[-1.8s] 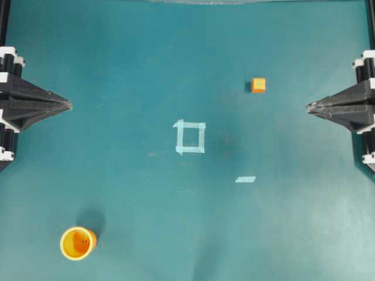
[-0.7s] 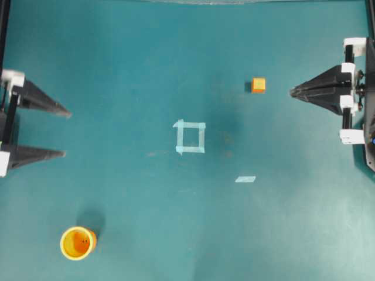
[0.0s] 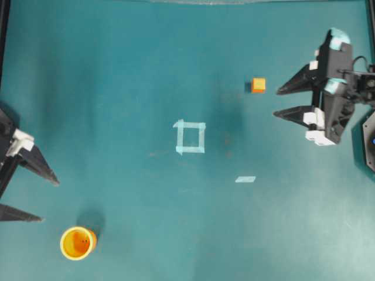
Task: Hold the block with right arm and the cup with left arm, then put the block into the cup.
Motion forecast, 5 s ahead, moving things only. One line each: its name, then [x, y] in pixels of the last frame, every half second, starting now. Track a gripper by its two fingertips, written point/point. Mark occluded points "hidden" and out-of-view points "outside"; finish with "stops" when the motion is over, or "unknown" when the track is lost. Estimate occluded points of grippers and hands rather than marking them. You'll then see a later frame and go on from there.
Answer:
orange cup: [79, 243] [79, 243] [79, 243] [85, 244] [95, 244] [100, 244] [102, 239] [139, 176] [175, 150] [187, 137] [189, 135]
robot's left gripper: [62, 179]/[39, 222] [59, 204]/[34, 244] [77, 222]/[56, 261] [93, 233]/[73, 271] [107, 230]/[93, 260] [117, 231]/[98, 270] [117, 231]/[102, 262] [148, 163]/[144, 194] [184, 139]/[187, 169] [191, 125]/[196, 154] [191, 125]/[196, 154]
robot's right gripper: [275, 121]/[280, 85] [259, 106]/[267, 71] [255, 105]/[263, 69] [254, 104]/[262, 68] [254, 104]/[262, 68] [254, 104]/[261, 68] [254, 104]/[262, 68] [258, 84]/[271, 52] [250, 77]/[278, 68] [253, 75]/[284, 74] [247, 83]/[277, 81]

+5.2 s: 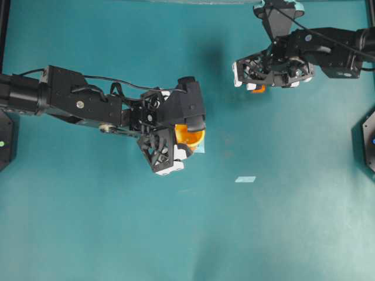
orange cup: [189, 135] [186, 135] [188, 134] [193, 123] stops
small orange block: [258, 85] hidden [224, 98] [212, 104] hidden [195, 120] [195, 122] stops
robot's left gripper: [191, 125]/[196, 154] [187, 127]/[191, 155] [189, 126]/[194, 154] [196, 115]/[201, 143] [196, 114]/[202, 141] [196, 114]/[201, 141] [197, 114]/[202, 141] [198, 113]/[204, 141] [198, 113]/[199, 142] stops
robot's right gripper: [247, 83]/[277, 82] [235, 96]/[256, 86] [220, 105]/[234, 87] [209, 114]/[221, 93] [189, 115]/[202, 94] [188, 121]/[203, 96] [189, 122]/[204, 97] [190, 121]/[205, 95] stops

